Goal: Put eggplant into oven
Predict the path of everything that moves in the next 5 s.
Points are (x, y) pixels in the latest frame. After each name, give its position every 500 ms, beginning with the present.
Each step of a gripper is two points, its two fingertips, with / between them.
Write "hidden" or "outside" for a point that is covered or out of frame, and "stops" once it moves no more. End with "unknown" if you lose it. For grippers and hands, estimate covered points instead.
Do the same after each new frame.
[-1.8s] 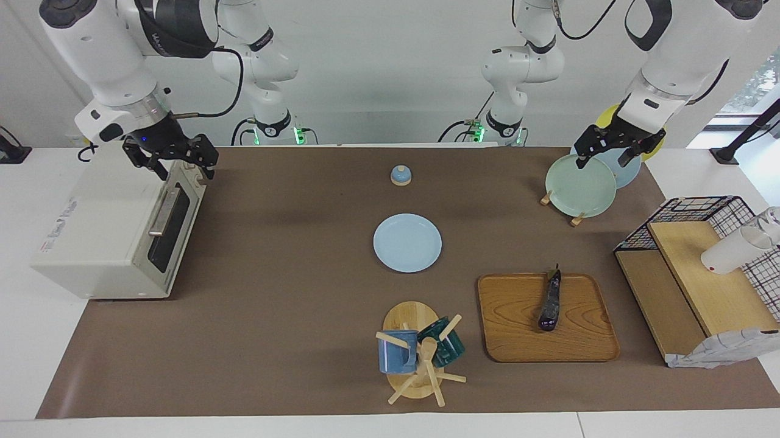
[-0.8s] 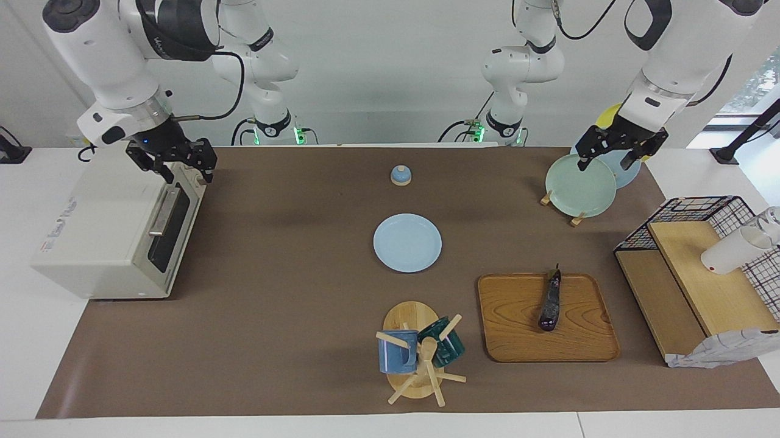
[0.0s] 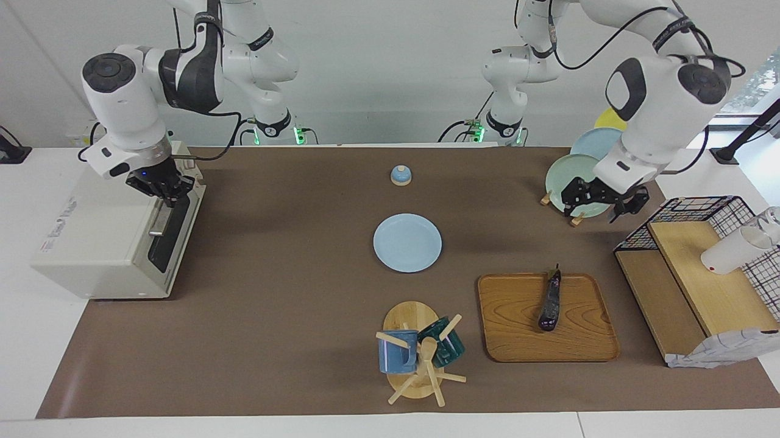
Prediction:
dark purple eggplant: (551, 302) (551, 302) (551, 302) (548, 302) (543, 297) (494, 268) (445, 239) (407, 226) (404, 236) stops
oven door with glass window: (172, 227) (172, 227) (179, 229) (206, 240) (211, 246) stops
robot's left gripper: (564, 227)/(603, 233) (549, 269)/(585, 280) (534, 285)/(569, 299) (541, 293)/(559, 300) (545, 291)/(555, 295) (518, 236)/(528, 239) (430, 210)/(440, 211) (398, 224)/(408, 225) (415, 222)/(443, 226) (515, 228)/(548, 228) (555, 225)/(589, 223)
robot's right gripper: (169, 206)/(170, 206) (169, 207)/(170, 207) (202, 216)/(203, 216) (238, 247)/(239, 247) (255, 255)/(256, 255) (272, 250)/(272, 250) (279, 249)/(287, 248) (279, 249)/(287, 248) (289, 243)/(296, 242) (403, 223)/(412, 223) (430, 240)/(446, 238)

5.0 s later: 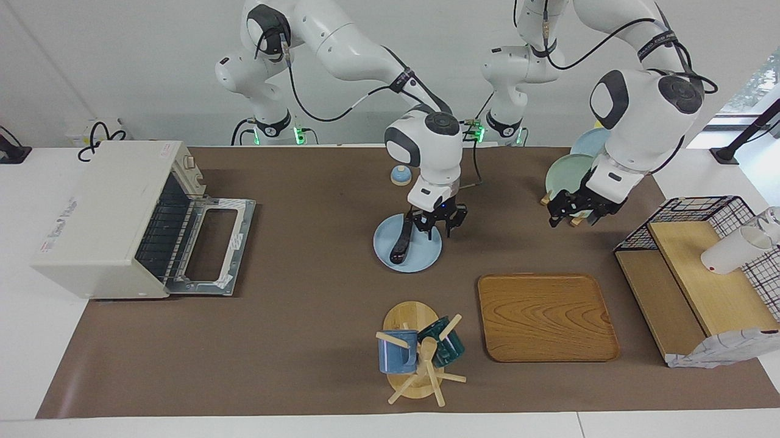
dark purple eggplant: (403, 238) (403, 238) (381, 236) (275, 245) (188, 241) (165, 236) (157, 235) (162, 237) stops
light blue plate: (407, 242) (407, 242) (387, 239) (284, 246) (199, 242) (175, 238) stops
robot's left gripper: (555, 224)/(589, 222) (565, 171)/(603, 171) (565, 167)/(602, 166) (570, 164)/(609, 163) stops
robot's right gripper: (429, 240)/(446, 238) (427, 233)/(441, 231) (422, 231)/(423, 230) (343, 242)/(344, 242) (237, 233)/(238, 233) (205, 230)/(207, 230) (199, 230)/(204, 230) (211, 228)/(219, 227) (257, 248)/(257, 248) (251, 251)/(252, 251) (246, 251)/(246, 251)

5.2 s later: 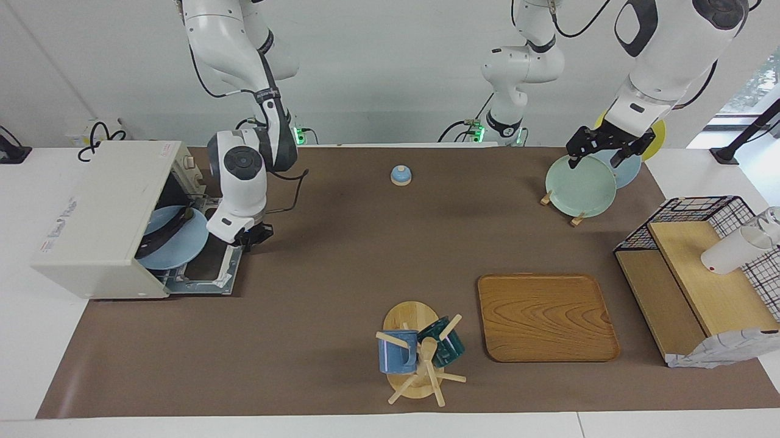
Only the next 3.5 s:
light blue plate: (171, 237) (153, 235) (139, 234) stops
oven door with glass window: (211, 245) (193, 232) (173, 228) stops
robot's right gripper: (245, 250)/(245, 250) (215, 233)/(216, 233) (170, 219)/(171, 219) (170, 190)/(173, 189) (170, 189)/(204, 187) (165, 185)/(209, 183) (163, 183)/(206, 181) (163, 178)/(207, 177)

